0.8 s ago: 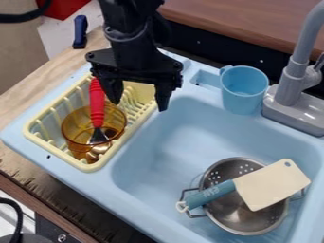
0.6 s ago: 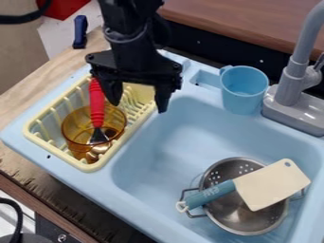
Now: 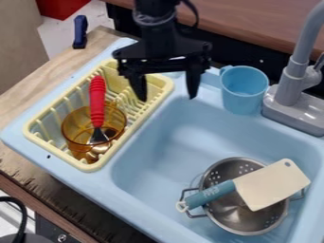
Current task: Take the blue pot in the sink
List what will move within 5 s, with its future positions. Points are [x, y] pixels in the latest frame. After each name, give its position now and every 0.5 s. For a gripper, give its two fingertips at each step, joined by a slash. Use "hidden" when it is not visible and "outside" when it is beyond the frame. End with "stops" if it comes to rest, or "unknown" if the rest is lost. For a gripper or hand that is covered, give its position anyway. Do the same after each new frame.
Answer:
blue plastic cup: [243, 89] [243, 89] [243, 89] [243, 89] [242, 84] [239, 86] [225, 104] [216, 120] [221, 121] [224, 123] [229, 130]
black robot gripper: [143, 100]/[192, 98] [170, 81]/[219, 70] [186, 85]/[232, 74] [192, 94]/[236, 85] [209, 91]/[235, 83] [215, 93]/[226, 87] [198, 111]/[210, 105] [189, 129]/[200, 123] [197, 135]/[208, 127] [203, 139]/[213, 130] [208, 147]/[219, 138]

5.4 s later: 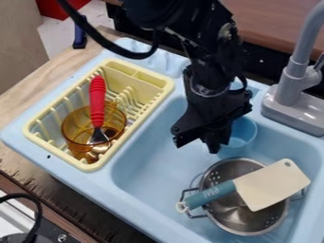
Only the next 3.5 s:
blue plastic cup: [234, 137] [231, 141] [228, 143] stops
black robot gripper: [214, 153]/[224, 145] [211, 153]/[236, 140] [204, 147]/[244, 128] [192, 135]/[236, 121] [180, 124]/[228, 119] [157, 103]/[197, 109] [133, 81]/[165, 100] [115, 64]/[140, 92]

